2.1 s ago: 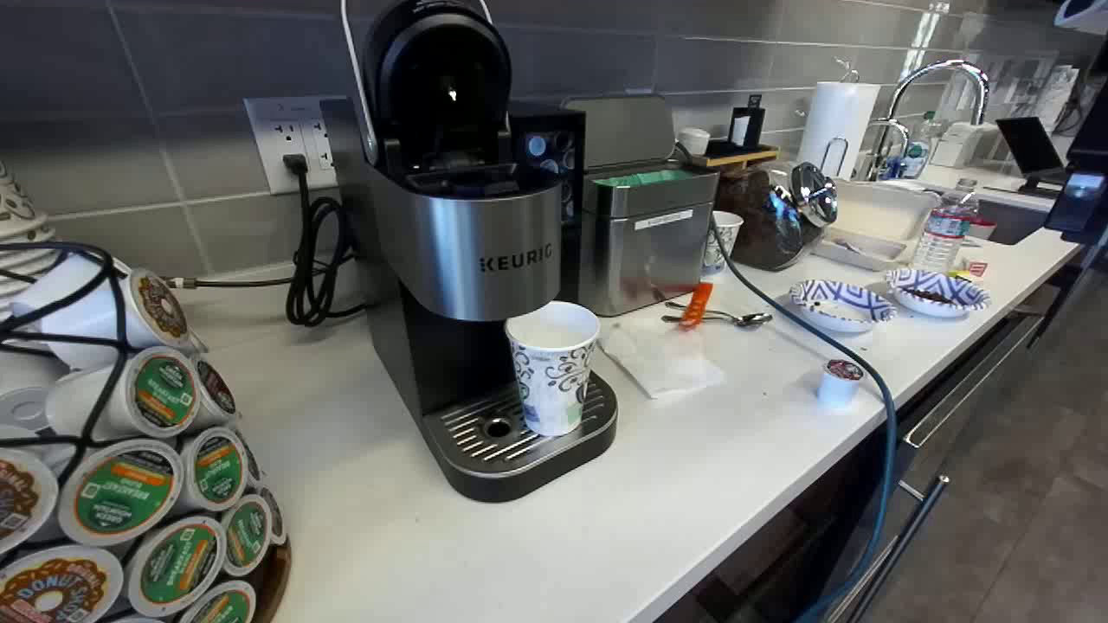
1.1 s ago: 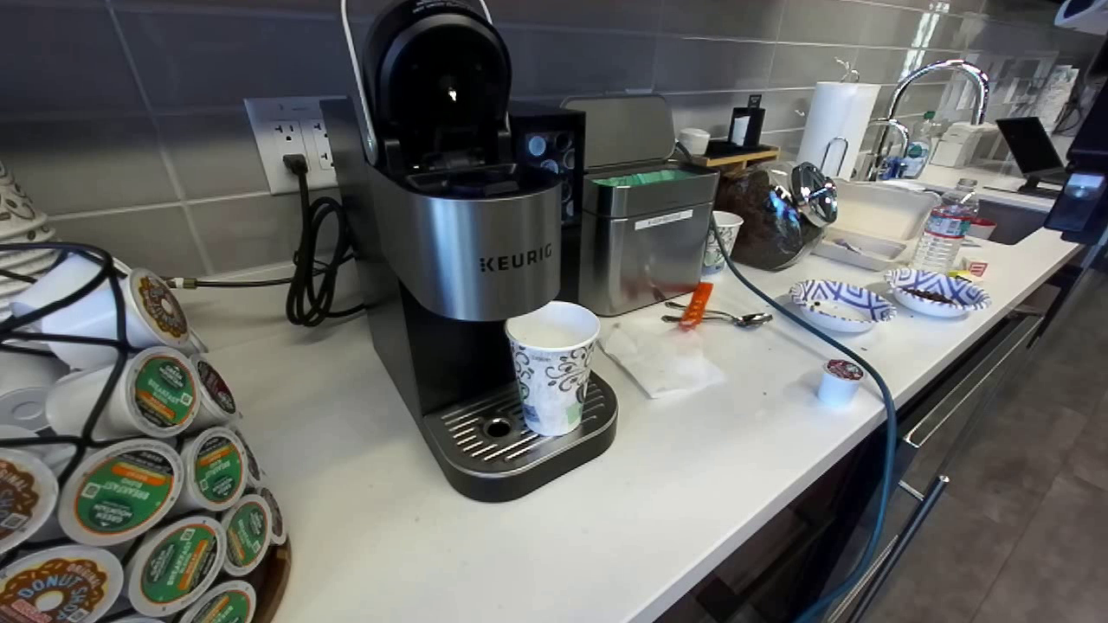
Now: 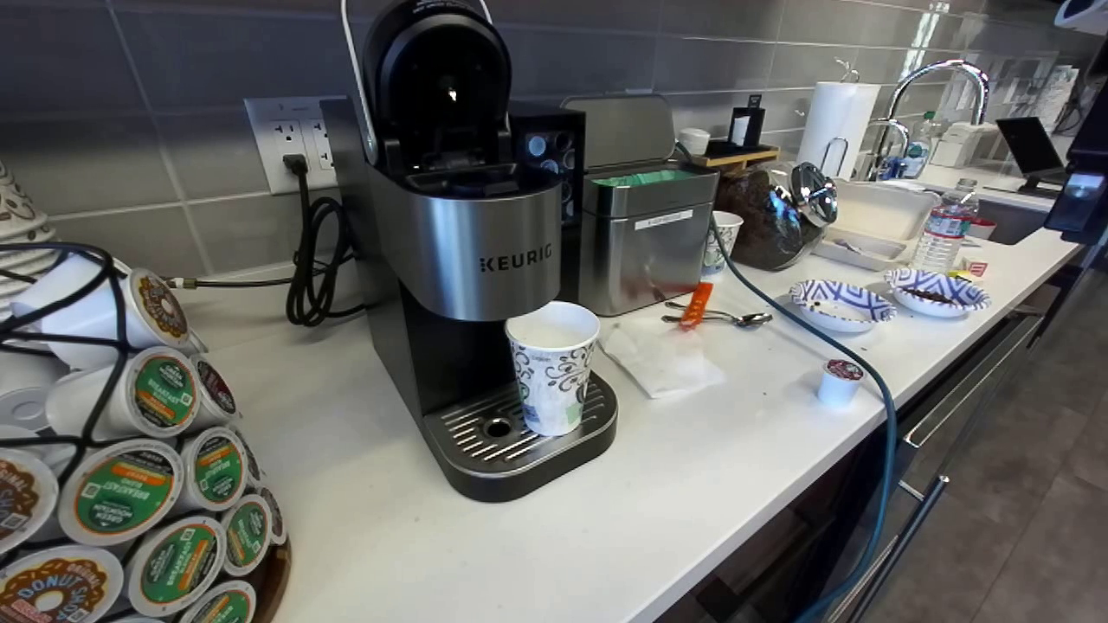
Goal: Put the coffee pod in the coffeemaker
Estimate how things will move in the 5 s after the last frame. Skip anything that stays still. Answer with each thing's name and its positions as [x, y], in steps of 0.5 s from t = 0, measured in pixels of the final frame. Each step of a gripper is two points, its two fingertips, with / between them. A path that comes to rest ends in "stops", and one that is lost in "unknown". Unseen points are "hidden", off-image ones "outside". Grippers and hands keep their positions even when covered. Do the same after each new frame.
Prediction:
white coffee pod with dark red lid: [840, 382] [840, 382] [840, 382] [840, 382] [840, 382] [840, 382] [840, 382] [840, 382] [840, 382] [836, 380] [817, 331]
gripper: [1073, 243]/[1060, 235] [1054, 238]/[1037, 230] [946, 285]/[908, 293] [917, 327]/[862, 342] [915, 324]/[861, 341] [909, 346]/[857, 366] [884, 360]/[834, 380] [869, 358]/[820, 375] [866, 360]/[823, 375] [851, 366]/[823, 377] [830, 320]/[806, 334]

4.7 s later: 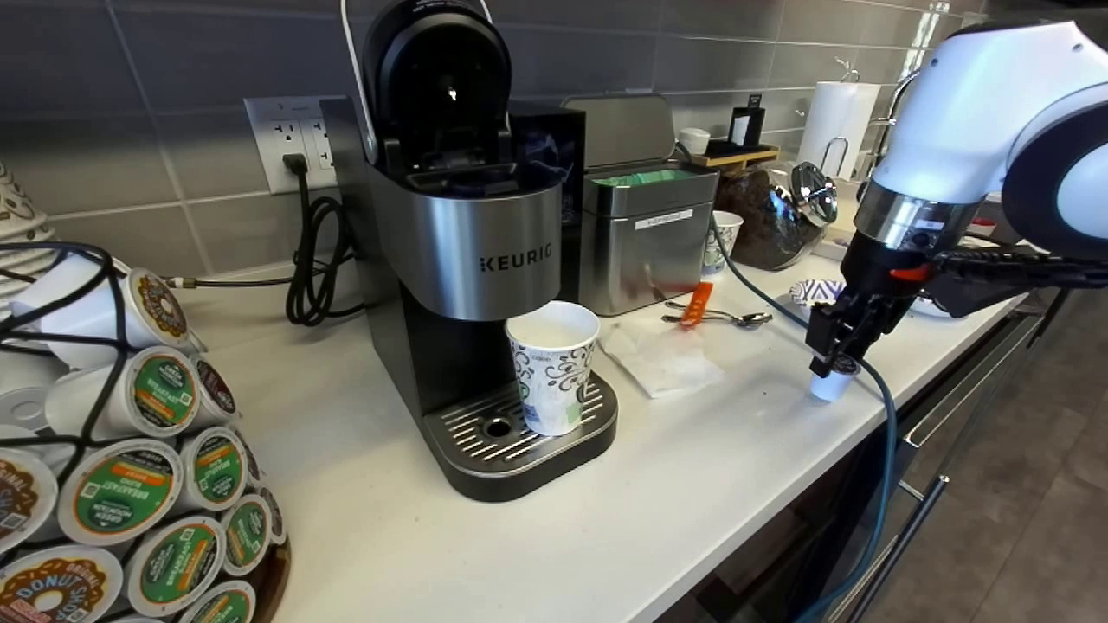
white coffee pod with dark red lid: [833, 377] [803, 290] [736, 216] [666, 144] [596, 71] [505, 97] [495, 108] [491, 118] [488, 131] [485, 164] [483, 192]
gripper: [846, 360]/[818, 371] [817, 267]/[798, 285] [730, 154]/[714, 171] [691, 134]/[670, 150] [619, 28]/[586, 47] [529, 56]/[486, 82] [501, 59]/[459, 89] [511, 65]/[470, 97] [505, 92]/[465, 124] [523, 105]/[476, 142] [535, 47]/[453, 89]

